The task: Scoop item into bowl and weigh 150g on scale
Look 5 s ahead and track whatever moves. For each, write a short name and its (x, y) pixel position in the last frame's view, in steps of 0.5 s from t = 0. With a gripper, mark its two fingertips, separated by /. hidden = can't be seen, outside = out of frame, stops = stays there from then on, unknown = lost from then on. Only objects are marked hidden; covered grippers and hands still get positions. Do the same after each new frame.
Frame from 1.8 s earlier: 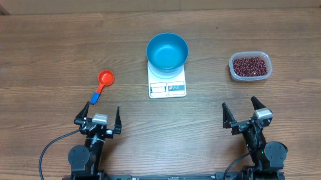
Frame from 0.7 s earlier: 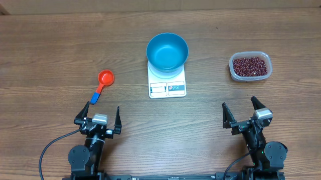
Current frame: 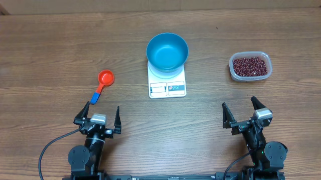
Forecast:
robot's left gripper: (90, 103)/(118, 107) (92, 103)/(119, 108) (91, 92)/(119, 98) (90, 72)/(117, 77) (98, 59)/(120, 63) (99, 61)/(114, 64) (99, 65)/(112, 70) (94, 58)/(108, 64) (91, 60)/(105, 66) (90, 69)/(104, 73) (94, 72)/(106, 76)

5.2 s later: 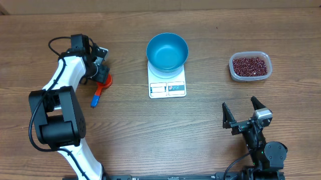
red scoop with blue handle: (101, 87) (103, 86) (105, 81) (99, 56) (100, 46) (118, 67) (136, 85) (140, 86) (141, 84) (141, 84) (142, 87)
robot's left gripper: (94, 73)/(107, 77) (99, 76)/(108, 78) (104, 75)/(104, 75) (90, 50)/(90, 50) (89, 41)/(90, 41) (106, 60)/(106, 60) (128, 86)/(128, 86) (128, 83)/(128, 83) (129, 85)/(130, 84) (130, 89)/(130, 88) (131, 94)/(131, 93)
robot's right gripper: (225, 103)/(251, 97) (225, 103)/(252, 97) (225, 103)/(251, 97) (225, 103)/(251, 97) (225, 103)/(251, 97) (225, 103)/(252, 97) (214, 112)/(237, 97) (210, 115)/(227, 96) (208, 81)/(218, 74) (189, 78)/(196, 80) (161, 85)/(170, 86)

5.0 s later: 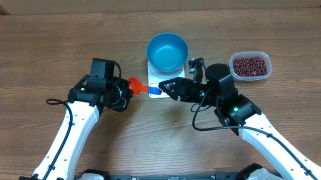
red scoop with blue handle: (142, 87) (149, 89) (150, 89) (151, 89) (152, 89) (153, 90) (163, 90) (195, 90) (232, 90) (247, 85) (252, 85)
robot's left gripper: (131, 94)/(131, 93) (139, 95)/(139, 95) (141, 94)/(141, 94) (142, 95)/(142, 95) (142, 95)/(142, 95) (140, 104)/(146, 87) (134, 87)/(147, 72) (139, 76)/(154, 72) (157, 86)/(174, 90) (174, 94)/(175, 94) (174, 87)/(174, 87)
robot's right gripper: (161, 85)/(170, 86) (156, 89)/(162, 91) (154, 91)/(157, 92) (152, 90)/(155, 91) (153, 90)/(153, 90) (153, 91)/(153, 91) (163, 90)/(163, 90) (197, 91)/(197, 91) (238, 94)/(238, 94) (250, 86)/(250, 86) (253, 86)/(253, 86)

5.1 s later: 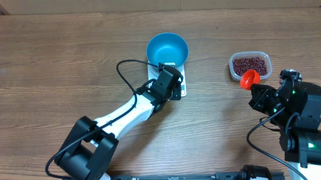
robot's left gripper: (173, 86)/(173, 86) (170, 85)/(170, 85) (170, 85)/(170, 85) (170, 86)/(170, 86) (171, 85)/(171, 85) (173, 79)/(173, 79) (174, 81)/(174, 81) (170, 87)/(170, 87) stops

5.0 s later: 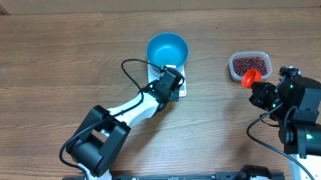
robot's left gripper: (169, 87)/(169, 87) (169, 87)/(169, 87) (170, 86)/(170, 86) (170, 86)/(170, 86) (170, 84)/(170, 84) (172, 74)/(173, 74) (173, 83)/(173, 83) (172, 87)/(172, 87) stops

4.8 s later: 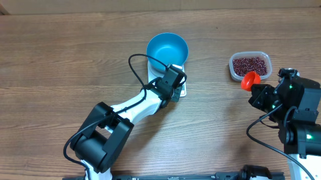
robot's left gripper: (170, 86)/(170, 86) (176, 72)/(177, 73) (171, 71)/(171, 71) (155, 67)/(155, 67) (145, 66)/(145, 66) (148, 69)/(148, 69) (147, 78)/(147, 78) (145, 80)/(145, 80) (136, 75)/(156, 91) stops

